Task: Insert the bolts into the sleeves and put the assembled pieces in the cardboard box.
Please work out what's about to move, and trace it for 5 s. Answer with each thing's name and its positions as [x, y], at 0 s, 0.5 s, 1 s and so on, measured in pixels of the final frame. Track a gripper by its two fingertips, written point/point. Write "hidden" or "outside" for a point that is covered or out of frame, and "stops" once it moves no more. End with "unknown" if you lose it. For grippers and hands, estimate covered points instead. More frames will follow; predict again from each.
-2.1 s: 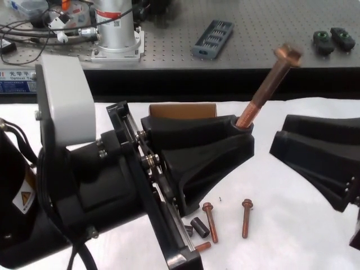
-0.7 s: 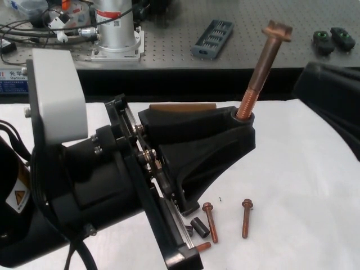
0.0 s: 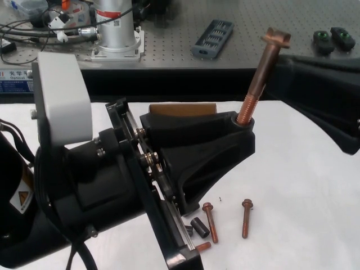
copper flange bolt: [260, 77] [260, 78] [259, 79] [260, 76] [261, 79] [261, 81] [267, 76] [266, 83] [268, 76] [264, 83] [256, 106]
black cylindrical sleeve: [242, 130] [242, 130] [245, 133] [245, 131] [246, 133] [248, 135] [248, 134] [244, 128] [246, 131] [249, 136] [249, 140]
robot's left gripper: [212, 60]/[224, 78] [212, 60]/[225, 79] [216, 66]/[228, 85] [215, 62]/[226, 81] [217, 65]/[228, 85] [217, 65]/[228, 85] [219, 69]/[230, 89] [213, 60]/[224, 78] [219, 69]/[230, 88] [220, 70]/[230, 90] [221, 76]/[231, 96]
robot's right gripper: [280, 68]/[281, 65] [278, 78]/[278, 75] [278, 75]/[279, 73] [277, 74]/[281, 61] [288, 27]/[289, 17] [275, 52]/[274, 41] [272, 60]/[270, 56] [272, 67]/[271, 62] [275, 46]/[274, 41] [262, 55]/[262, 51] [251, 98]/[250, 93]

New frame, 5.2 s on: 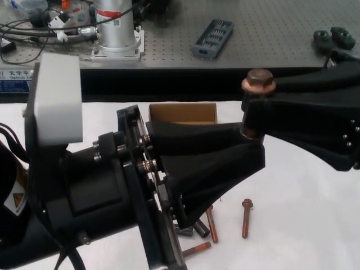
copper flange bolt: [253, 115] [241, 139] [229, 126] [217, 103] [205, 92] [190, 98] [179, 117] [172, 132] [177, 138] [184, 140] [187, 140]
black cylindrical sleeve: [250, 141] [242, 134] hidden hidden hidden [188, 97] [179, 113] [172, 129] [177, 134] [185, 135] [188, 136]
robot's left gripper: [220, 75]/[230, 95] [220, 74]/[230, 94] [210, 73]/[222, 80] [206, 38]/[217, 40] [227, 33]/[237, 33] [202, 51]/[210, 50] [188, 78]/[196, 77] [183, 102]/[190, 100] [185, 100]/[196, 98] [192, 34]/[202, 32] [168, 24]/[169, 24]
robot's right gripper: [251, 101]/[251, 97] [248, 111]/[250, 86] [355, 46]/[356, 44] outside outside outside outside outside outside outside [311, 172]/[313, 171]

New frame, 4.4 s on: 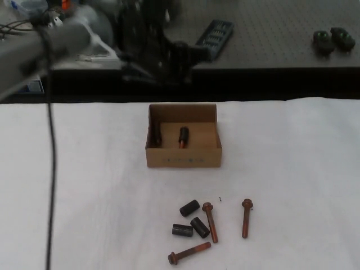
copper flange bolt: [246, 218] [246, 218] [246, 218] [246, 218] [246, 218] [246, 218] [244, 219] [246, 207] [278, 215] [328, 242] [355, 260]
robot's left gripper: [192, 48]/[201, 46] [174, 33]/[174, 33] [139, 89]/[140, 89] [104, 152]/[105, 152] [88, 184]/[89, 184] [85, 187]/[86, 187] [86, 186]/[86, 186] [118, 189]/[126, 203] [159, 183]/[165, 199] [194, 156]/[196, 171] [208, 188]/[207, 203]
robot's right gripper: outside [321, 175]/[323, 175] [288, 185]/[290, 185] [266, 189]/[278, 189] [235, 198]/[251, 198] [242, 206]/[258, 206] [239, 215]/[249, 214] [232, 211]/[239, 210] [268, 184]/[276, 183] [332, 224]/[340, 222] [359, 256]/outside

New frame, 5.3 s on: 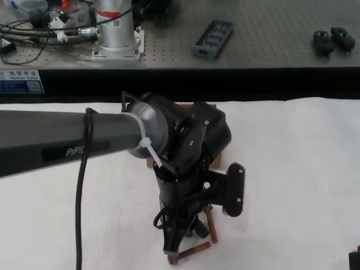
copper flange bolt: [359, 262] [359, 262] [359, 262] [359, 262] hidden hidden [262, 142] [219, 163] [177, 184] [167, 183] [172, 185]
black cylindrical sleeve: [182, 230] [182, 230] hidden hidden hidden hidden [180, 195] [176, 213] [172, 231] [170, 238] [171, 238]
robot's left gripper: [218, 182]/[217, 196] [210, 194]/[208, 209] [213, 197]/[212, 211] [215, 205]/[216, 218] [228, 143]/[234, 150] [212, 133]/[221, 140] [161, 159]/[168, 174] [154, 194]/[159, 213] [154, 195]/[160, 214] [155, 198]/[160, 217] [155, 198]/[160, 217]
robot's right gripper: outside outside outside outside outside [320, 144]/[325, 141] [261, 105]/[263, 99] [176, 171]/[177, 163] [155, 163]/[157, 156] [158, 162]/[160, 155] [164, 160]/[166, 153]

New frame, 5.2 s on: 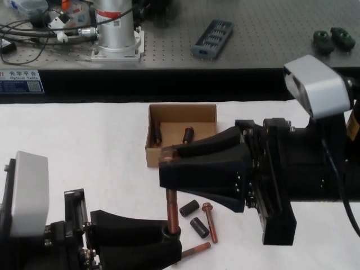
copper flange bolt: [172, 190] [172, 197] [164, 196] [156, 195] [160, 185] [166, 178] [165, 184] [162, 187] [162, 180] [174, 160] [217, 96]
black cylindrical sleeve: [171, 238] [170, 243] [169, 239] [168, 234] [168, 230] [168, 229] [166, 226] [165, 222] [164, 192] [175, 153] [220, 95]
robot's left gripper: [155, 198]/[160, 217] [154, 200]/[160, 218] [151, 190]/[156, 208] [151, 192]/[157, 210] [150, 188]/[156, 207] [149, 186]/[155, 205] [148, 182]/[154, 199] [145, 179]/[152, 196] [129, 147]/[137, 163] [155, 99]/[165, 108] [232, 28]/[244, 30]
robot's right gripper: [163, 168]/[164, 161] [163, 176]/[165, 169] [161, 163]/[162, 156] [144, 177]/[145, 167] [155, 153]/[158, 144] [159, 160]/[162, 151] [158, 165]/[160, 156] [149, 177]/[152, 166] [149, 182]/[160, 155] [253, 93]/[257, 90] outside

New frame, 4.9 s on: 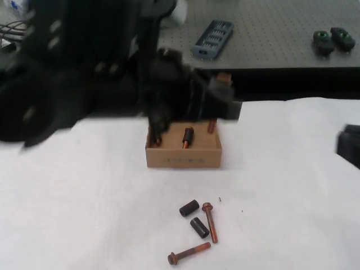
copper flange bolt: [218, 103] [204, 88] [185, 109] [177, 132] [174, 138] [173, 140] [173, 140] [173, 140] [173, 140] hidden hidden
black cylindrical sleeve: [220, 95] hidden [187, 104] [178, 127] [176, 133] [174, 136] [174, 136] [174, 136] [174, 136] hidden hidden
robot's left gripper: [221, 45]/[232, 49] [224, 19]/[233, 20] [200, 63]/[208, 64] [192, 93]/[200, 94] [189, 101]/[197, 102] [185, 99]/[197, 100] [177, 29]/[181, 29] [143, 31]/[147, 31] [73, 108]/[77, 109] [17, 159]/[22, 160] outside
robot's right gripper: [359, 142]/outside outside outside outside outside outside [335, 192]/[337, 190] [264, 165]/[267, 160] [233, 204]/[237, 187] [195, 255]/[193, 244] outside/[182, 252]

